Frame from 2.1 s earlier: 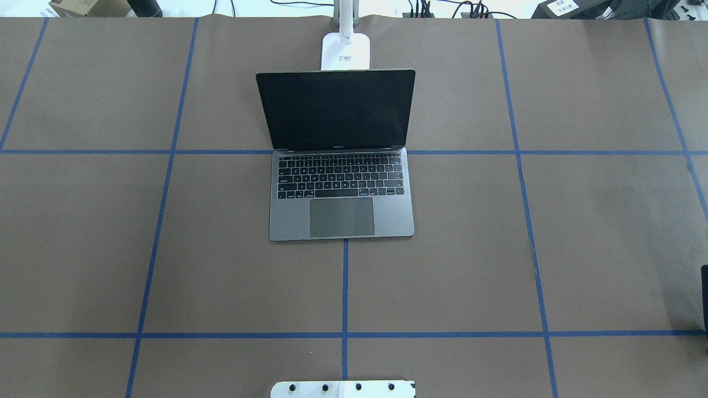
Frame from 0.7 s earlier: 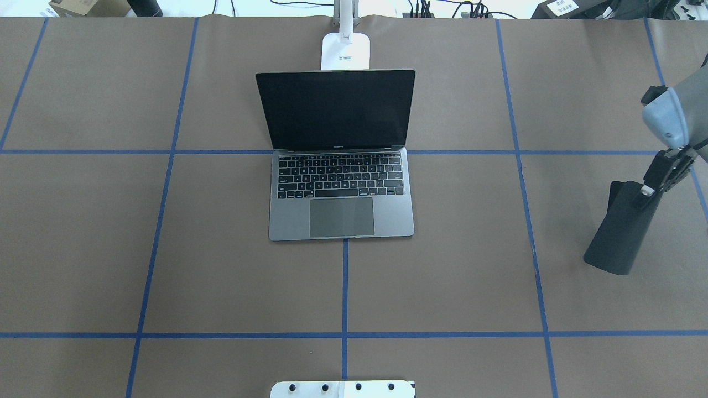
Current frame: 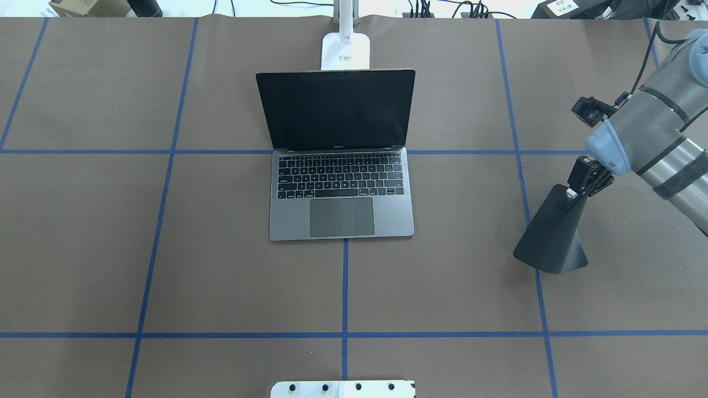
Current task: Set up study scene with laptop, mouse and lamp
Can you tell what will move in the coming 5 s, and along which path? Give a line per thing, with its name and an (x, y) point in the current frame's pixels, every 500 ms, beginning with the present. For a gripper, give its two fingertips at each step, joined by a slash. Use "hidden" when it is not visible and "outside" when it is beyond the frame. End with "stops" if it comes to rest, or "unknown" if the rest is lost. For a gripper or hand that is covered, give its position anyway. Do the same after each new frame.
black mouse pad: (552, 233) (530, 226) (511, 221) (493, 216) (488, 215) (484, 214) (481, 214) stops
robot's right gripper: (560, 207)/(561, 207) (523, 198)/(523, 198) (497, 192)/(497, 192) (479, 185)/(479, 185) (470, 183)/(470, 183) (461, 184)/(464, 184) (444, 173)/(462, 174) (442, 150)/(465, 151) (491, 131)/(517, 128) (578, 135)/(610, 128) (660, 160)/(699, 150)

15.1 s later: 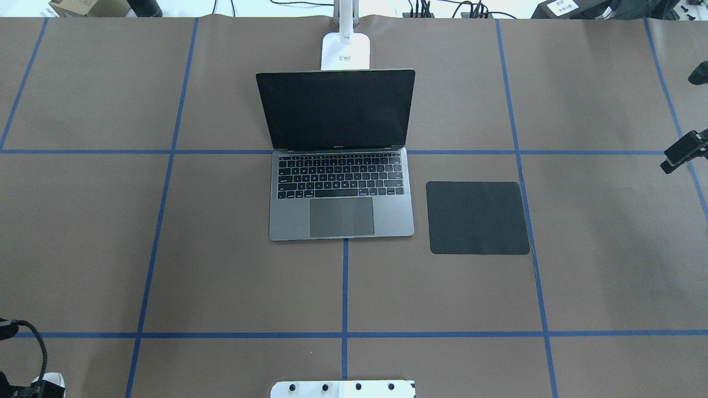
white computer mouse: (48, 397) (100, 390) (174, 362) (234, 321) (293, 284) (359, 250) (414, 229) (450, 216) hidden hidden hidden
robot's left gripper: outside outside/(134, 391) (162, 370)/(193, 363) (221, 326)/(252, 319) (285, 285)/(316, 278) (344, 256)/(375, 251) (401, 231)/(432, 228) (437, 218)/(467, 216) (449, 211)/(477, 211) (450, 215)/(477, 215) (448, 217)/(477, 217)
robot's right gripper: (665, 169)/(705, 159) (662, 170)/(701, 161) (659, 169)/(698, 160) (659, 169)/(697, 160) (658, 170)/(697, 163) (659, 172)/(697, 165) (660, 173)/(697, 165) (660, 174)/(698, 167) stops

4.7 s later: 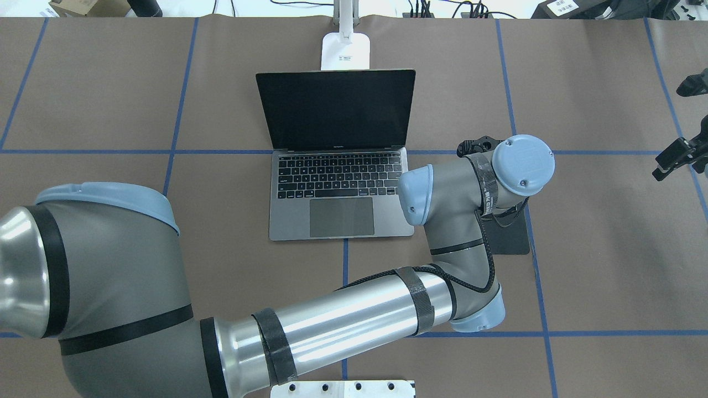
robot's left gripper: (449, 216)/(477, 216) (446, 217)/(479, 217) (447, 214)/(485, 214) (432, 198)/(473, 198) (335, 176)/(377, 179) (199, 154)/(240, 163) (34, 151)/(75, 164) outside outside outside outside
robot's right gripper: (658, 177)/(696, 170) (657, 178)/(695, 172) (655, 177)/(693, 170) (653, 174)/(690, 167) (652, 172)/(688, 164) (656, 168)/(692, 160) (673, 156)/outside outside outside outside outside

